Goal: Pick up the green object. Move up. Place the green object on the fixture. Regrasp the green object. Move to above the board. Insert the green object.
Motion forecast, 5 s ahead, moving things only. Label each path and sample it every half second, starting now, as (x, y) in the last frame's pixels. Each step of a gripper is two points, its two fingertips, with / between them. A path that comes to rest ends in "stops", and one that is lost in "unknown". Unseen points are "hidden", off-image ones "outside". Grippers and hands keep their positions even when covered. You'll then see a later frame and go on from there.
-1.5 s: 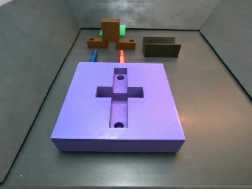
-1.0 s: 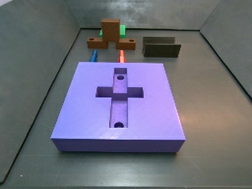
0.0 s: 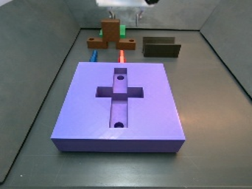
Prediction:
green U-shaped block: (113, 32) (113, 32) (113, 32) (113, 32) (114, 31) (114, 31) (114, 31) (115, 30) (114, 20) (119, 16) (127, 12)
gripper: (136, 25)/(115, 25) (132, 34)/(112, 33) (134, 36)/(114, 35) (132, 38)/(112, 37) (127, 38)/(118, 38) (126, 37)/(117, 37) (126, 37)/(117, 37) (127, 34)/(118, 34) (127, 25)/(118, 25) (132, 18)/(123, 17) (142, 13)/(132, 14)

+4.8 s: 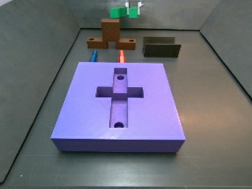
green U-shaped block: (124, 12) (133, 12) (141, 12) (149, 12) (155, 16) (160, 26) (165, 36) (166, 41) stops
gripper: (138, 14)/(128, 14) (148, 12)/(138, 13) (157, 10)/(146, 12) (166, 3)/(154, 5) (171, 7)/(160, 9) (179, 20)/(167, 22) (183, 34)/(171, 36) (193, 34)/(166, 37) (194, 31)/(168, 34) (195, 32)/(169, 32) (196, 34)/(170, 32)

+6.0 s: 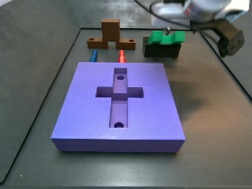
green U-shaped block: (165, 41) (165, 41) (165, 41) (166, 41) (166, 41) (167, 40) (168, 39) (169, 33) hidden hidden hidden
gripper: (193, 31)/(167, 32) (192, 35)/(167, 37) (190, 37)/(165, 40) (190, 37)/(166, 39) (187, 36)/(171, 37) (185, 35)/(173, 36) (186, 35)/(175, 35) (184, 34)/(173, 35) outside outside outside

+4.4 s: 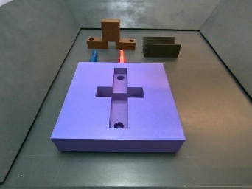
green U-shaped block: hidden hidden hidden hidden (99, 10) (105, 41) (112, 64) (117, 74) stops
gripper: outside outside outside outside outside (136, 23)/(113, 24) (146, 53)/(125, 54) (146, 59)/(126, 60) stops

